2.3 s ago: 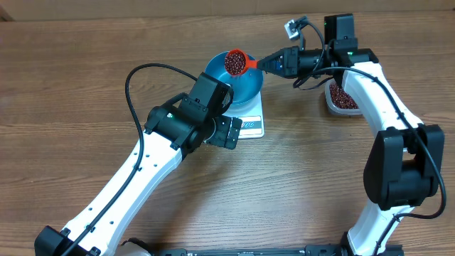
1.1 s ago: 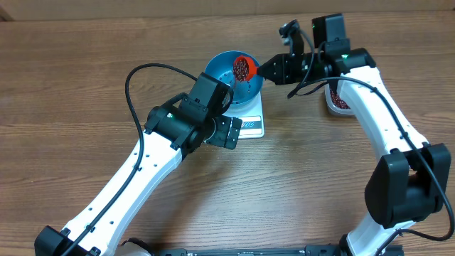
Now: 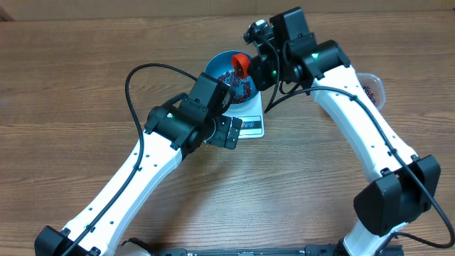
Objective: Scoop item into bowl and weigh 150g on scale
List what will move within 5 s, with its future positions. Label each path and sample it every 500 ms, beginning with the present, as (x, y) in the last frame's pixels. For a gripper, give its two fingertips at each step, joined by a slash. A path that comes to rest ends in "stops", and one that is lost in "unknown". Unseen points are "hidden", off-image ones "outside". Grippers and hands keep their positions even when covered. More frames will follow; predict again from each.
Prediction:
red measuring scoop: (243, 65) (244, 65) (243, 64) (241, 63) (240, 65) (252, 57) hidden hidden hidden hidden (357, 102)
robot's right gripper: (251, 71)/(251, 71) (253, 70)/(253, 70) (252, 70)/(252, 70) (251, 69)/(251, 69) (250, 72)/(250, 72) (259, 63)/(259, 63) (335, 53)/(335, 53) (354, 81)/(354, 81) (359, 91)/(359, 91) (363, 98)/(363, 98) (349, 103)/(349, 103)

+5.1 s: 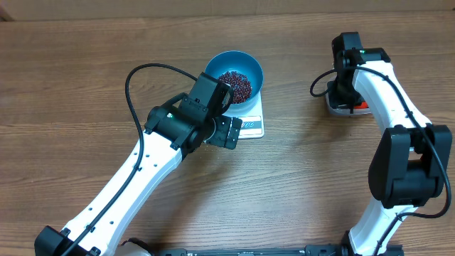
red measuring scoop: (357, 102) (358, 102) (359, 100) (357, 96) (354, 96) (353, 97) (352, 97) (353, 98) (350, 97) (349, 96) (353, 96)
robot's right gripper: (347, 104)/(347, 104) (344, 103)/(344, 103) (351, 98)/(351, 98) (353, 97)/(353, 97) (350, 97)/(350, 97) (356, 98)/(356, 98) (356, 98)/(356, 98) (359, 102)/(359, 102) (355, 103)/(355, 103) (354, 101)/(354, 101) (361, 104)/(361, 104)

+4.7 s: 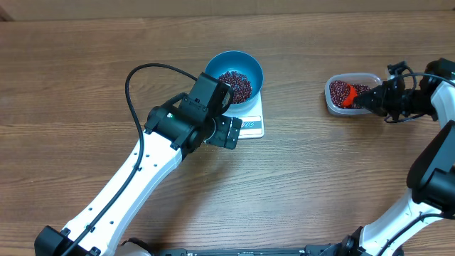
red measuring scoop: (349, 96) (356, 96) (352, 91) (358, 92) (356, 87) (352, 83) (328, 79) (279, 70) (251, 72) (245, 72) (244, 72)
robot's right gripper: (355, 101)/(355, 101) (366, 103)/(366, 103) (364, 99)/(364, 99) (371, 101)/(371, 101) (370, 98)/(370, 98) (369, 96)/(369, 96) (342, 90)/(342, 90) (295, 78)/(295, 78) (266, 79)/(266, 79) (260, 83)/(260, 83) (252, 81)/(252, 81)

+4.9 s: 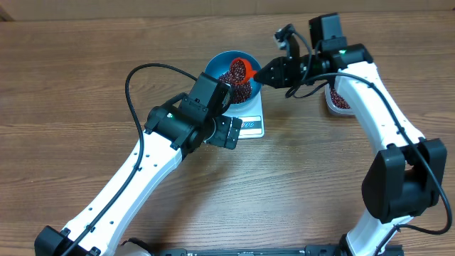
red measuring scoop: (244, 71) (242, 78) (244, 76) (241, 75) (238, 74) (236, 74) (236, 75) (266, 63) (311, 46) hidden hidden
robot's right gripper: (255, 79)/(255, 79) (253, 84)/(253, 84) (254, 83)/(254, 83) (249, 83)/(249, 83) (250, 84)/(250, 84) (245, 87)/(245, 87) (246, 85)/(246, 85) (260, 74)/(260, 74) (362, 68)/(362, 68) (366, 90)/(366, 90) (354, 103)/(354, 103)

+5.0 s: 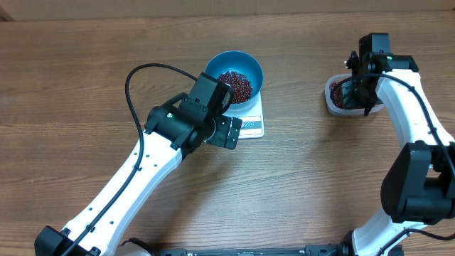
red measuring scoop: hidden hidden (346, 95) (345, 95) (344, 96) (344, 96) (348, 96) (355, 95) (358, 93) (348, 87) (312, 74)
robot's right gripper: (354, 103)/(354, 103) (343, 103)/(343, 103) (346, 100)/(346, 100) (346, 100)/(346, 100) (345, 102)/(345, 102) (348, 102)/(348, 102) (353, 101)/(353, 101) (366, 102)/(366, 102) (372, 102)/(372, 102) (369, 96)/(369, 96) (328, 80)/(328, 80)

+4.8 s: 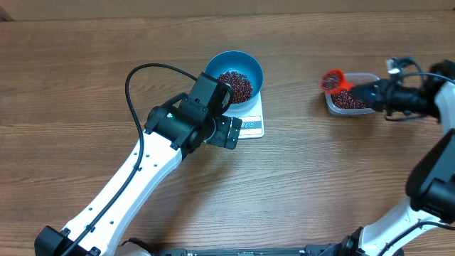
red measuring scoop: (336, 82) (277, 62) (246, 77) (242, 68) (249, 72) (242, 76) (243, 75) stops
robot's right gripper: (348, 91)/(348, 91) (292, 71)/(292, 71) (259, 81)/(259, 81) (254, 74)/(254, 74) (258, 79)/(258, 79) (252, 83)/(252, 83) stops

